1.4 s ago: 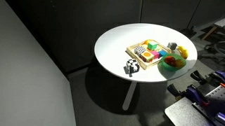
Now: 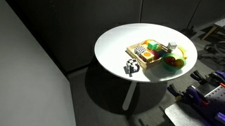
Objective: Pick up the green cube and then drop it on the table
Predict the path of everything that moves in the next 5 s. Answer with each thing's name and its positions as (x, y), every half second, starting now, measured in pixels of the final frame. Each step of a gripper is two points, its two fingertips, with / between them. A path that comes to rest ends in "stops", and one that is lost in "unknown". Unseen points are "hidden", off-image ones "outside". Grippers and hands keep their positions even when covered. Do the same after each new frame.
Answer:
gripper: outside (202, 0)/(188, 4) (196, 8)/(183, 13) (191, 13)/(181, 17) (190, 13)/(181, 18) (188, 14)/(178, 19) (176, 20)/(167, 25) (166, 27)/(157, 30) (161, 30)/(153, 34) (159, 32)/(150, 35) (159, 32)/(150, 35)

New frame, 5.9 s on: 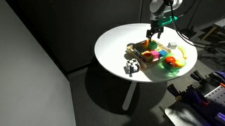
green cube: (152, 45) (152, 45) (152, 45) (152, 45) (152, 44) (151, 42) (150, 44) (147, 48) (145, 50) (144, 51) (143, 52)
gripper: (159, 38)/(150, 42) (157, 40)/(149, 43) (156, 41)/(148, 45) (155, 44)/(150, 47) (153, 44)/(149, 46) (153, 41)/(149, 43) (152, 43)/(148, 45) (150, 46)/(146, 49) (146, 48)/(143, 51) stops

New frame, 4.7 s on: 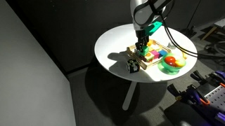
green cube: (144, 51) (142, 53) (139, 53) (136, 53) (134, 53) (132, 54) (130, 58) (129, 60) stops
gripper: (146, 49)/(142, 52) (145, 50)/(142, 53) (141, 51)/(138, 55) (138, 51)/(134, 54) (136, 50)/(132, 53) (135, 51)/(131, 54) (135, 52)/(131, 56) (137, 51)/(129, 56) (136, 50)/(129, 55) (136, 47)/(129, 52) (141, 46)/(133, 52)

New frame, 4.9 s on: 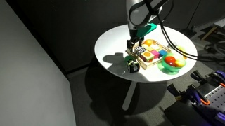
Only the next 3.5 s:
gripper: (140, 46)/(132, 52) (148, 45)/(139, 51) (153, 46)/(144, 50) (159, 44)/(149, 47) (164, 40)/(152, 44) (167, 37)/(155, 41) (172, 37)/(160, 41) (173, 36)/(160, 41)

